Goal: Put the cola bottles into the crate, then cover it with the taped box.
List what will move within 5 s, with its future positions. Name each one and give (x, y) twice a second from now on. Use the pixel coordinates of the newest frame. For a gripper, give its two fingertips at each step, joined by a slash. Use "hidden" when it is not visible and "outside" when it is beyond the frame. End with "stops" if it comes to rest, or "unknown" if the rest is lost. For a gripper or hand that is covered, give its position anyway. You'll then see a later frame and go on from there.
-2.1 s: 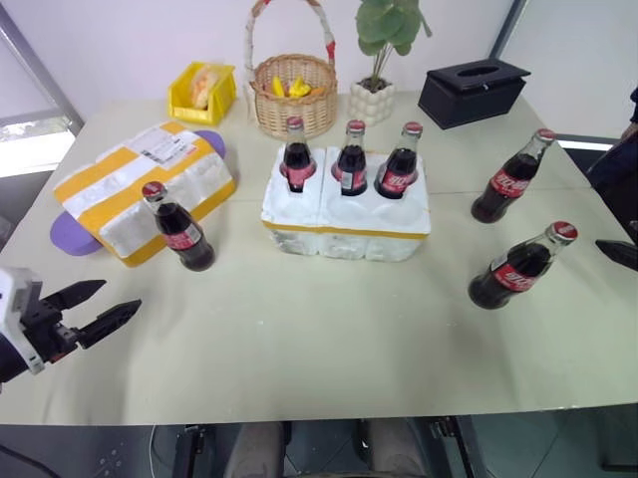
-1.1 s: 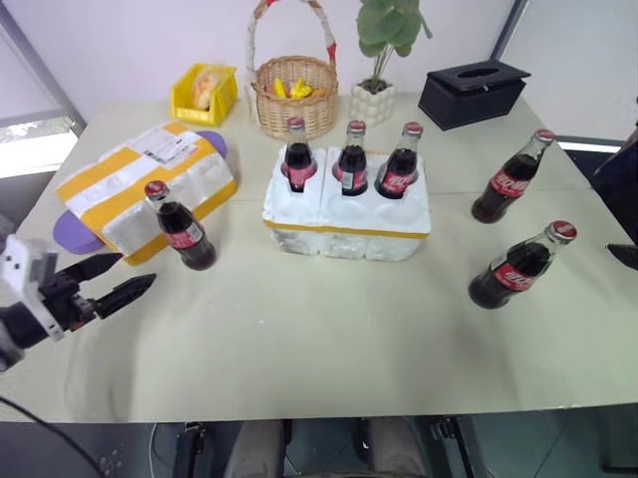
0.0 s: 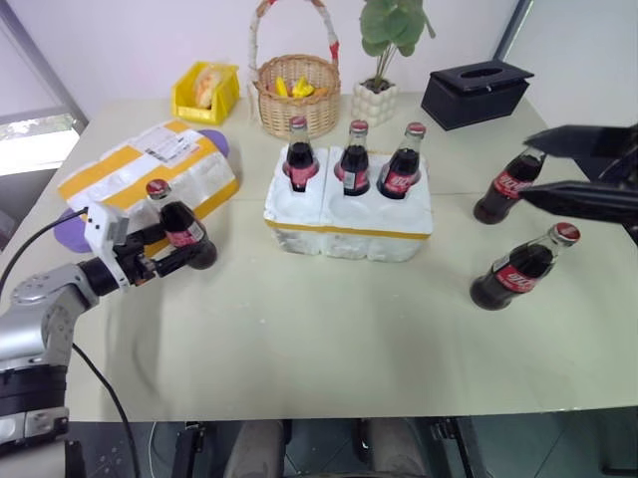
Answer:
glass cola bottle: (181, 230) (185, 230) (199, 191) (253, 141) (300, 149) (295, 158) (296, 174) (295, 186) stops
left gripper: (179, 226)/(206, 245) (192, 221)/(216, 236) (209, 190)/(234, 204) (265, 144)/(287, 166) (308, 149)/(328, 175) (304, 158)/(322, 183) (304, 174)/(322, 201) (299, 162)/(320, 195) (289, 145)/(302, 183) (295, 145)/(290, 191) (317, 150)/(312, 194)
right gripper: (518, 193)/(522, 141) (476, 206)/(481, 155) (468, 223)/(475, 174) (462, 225)/(472, 178) (456, 224)/(469, 178) (453, 223)/(467, 176) (450, 222)/(464, 176) (450, 220)/(466, 174) (462, 215)/(481, 170) (500, 218)/(527, 173) (567, 285)/(609, 255)

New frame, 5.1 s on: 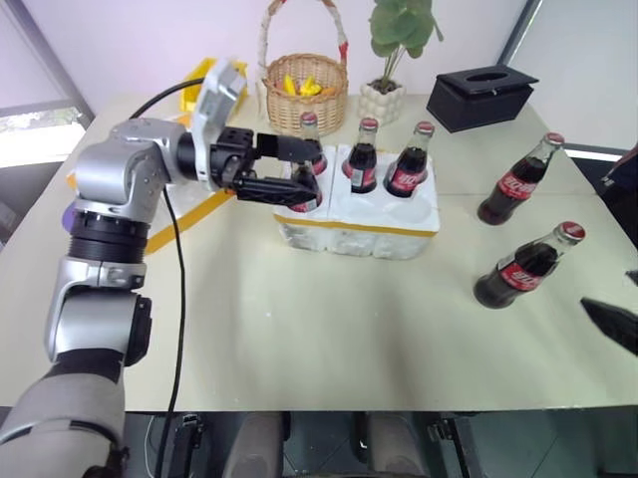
glass cola bottle: (518, 269) (518, 269) (518, 269) (524, 266) (535, 254) (499, 180) (404, 123) (364, 159) (352, 180) (347, 190) (348, 191)
left gripper: (321, 151)/(317, 195) (326, 158)/(323, 202) (329, 160)/(326, 204) (330, 162)/(328, 205) (329, 165)/(326, 209) (310, 173)/(310, 216) (294, 174)/(298, 217) (291, 168)/(298, 212) (295, 167)/(301, 211) (305, 166)/(309, 209) (318, 165)/(320, 207)
right gripper: (580, 299)/(625, 272) (533, 297)/(579, 285) (516, 280)/(556, 272) (506, 269)/(542, 263) (503, 254)/(537, 249) (461, 192)/(496, 183) (368, 143)/(399, 128) (339, 176)/(364, 161) (337, 198)/(363, 177) (401, 206)/(436, 189) (505, 205)/(553, 200)

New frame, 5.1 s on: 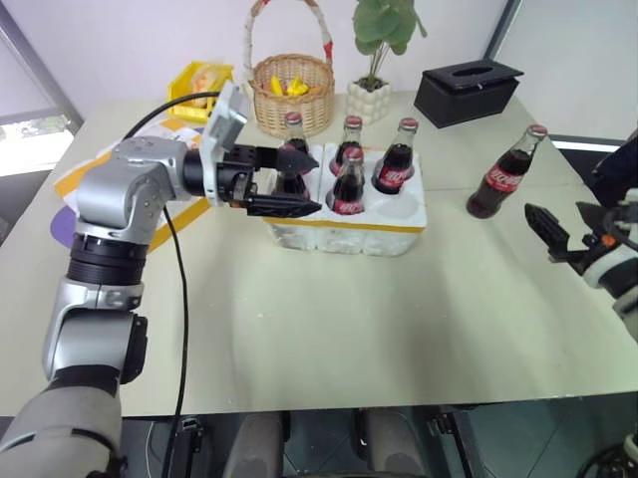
glass cola bottle: (510, 179) (510, 179) (510, 179) (509, 178) (506, 177) (506, 173) (474, 104) (414, 151) (408, 177) (404, 186) (401, 194)
left gripper: (320, 164)/(322, 207) (323, 156)/(332, 196) (328, 147)/(345, 186) (330, 143)/(348, 183) (328, 142)/(345, 181) (326, 140)/(342, 179) (326, 150)/(342, 190) (324, 152)/(340, 193) (324, 152)/(340, 193) (301, 148)/(318, 193) (277, 144)/(297, 192)
right gripper: (525, 205)/(576, 202) (500, 188)/(545, 184) (491, 176)/(532, 171) (486, 173)/(524, 166) (481, 176)/(516, 168) (480, 177)/(511, 168) (431, 124)/(465, 112) (380, 172)/(411, 155) (380, 196)/(409, 180) (411, 196)/(444, 174) (443, 196)/(480, 168)

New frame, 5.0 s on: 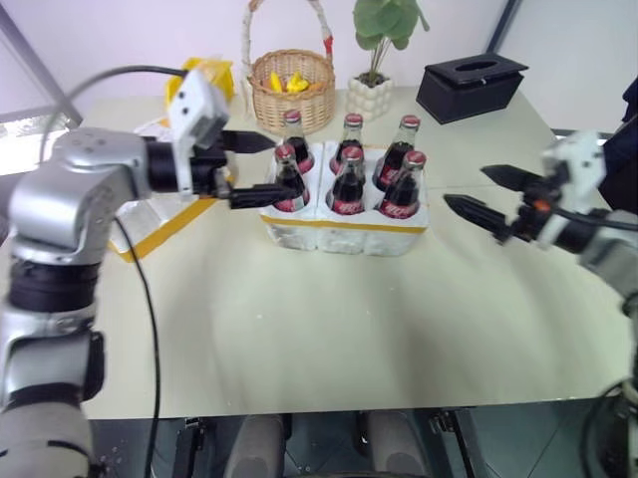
white foam box with yellow tape: (146, 188) (146, 188) (146, 188) (146, 188) (146, 188) (146, 182) (144, 171) (207, 151) (286, 129) (365, 108) (362, 133)
left gripper: (277, 144)/(297, 192) (127, 203)/(162, 236) (0, 251)/(46, 271) (66, 217)/(104, 252) (87, 206)/(110, 230) (101, 203)/(112, 215) (99, 187)/(107, 197) (149, 156)/(155, 167) (212, 122)/(216, 134) (276, 89)/(277, 102) (277, 116)/(276, 137)
right gripper: (443, 196)/(480, 168) (477, 212)/(502, 171) (492, 219)/(508, 172) (518, 213)/(541, 165) (539, 215)/(565, 169) (548, 217)/(577, 170) (553, 221)/(584, 176) (551, 223)/(583, 179) (548, 224)/(580, 182) (544, 225)/(577, 184) (541, 222)/(574, 181)

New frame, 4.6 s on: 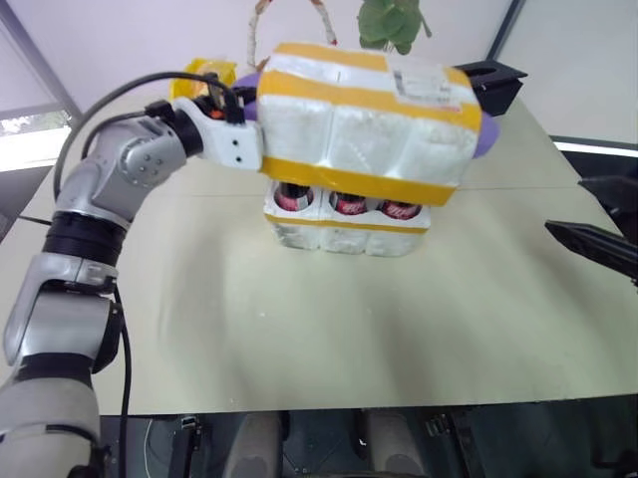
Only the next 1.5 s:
white foam box with yellow tape: (365, 122) (361, 136) (357, 149) (354, 159)
left gripper: (282, 100)/(282, 113) (275, 119)/(274, 143) (269, 139)/(266, 174) (258, 171)/(258, 219)
right gripper: (544, 223)/(577, 182) (540, 222)/(573, 181) (536, 220)/(569, 180) (532, 218)/(565, 178)

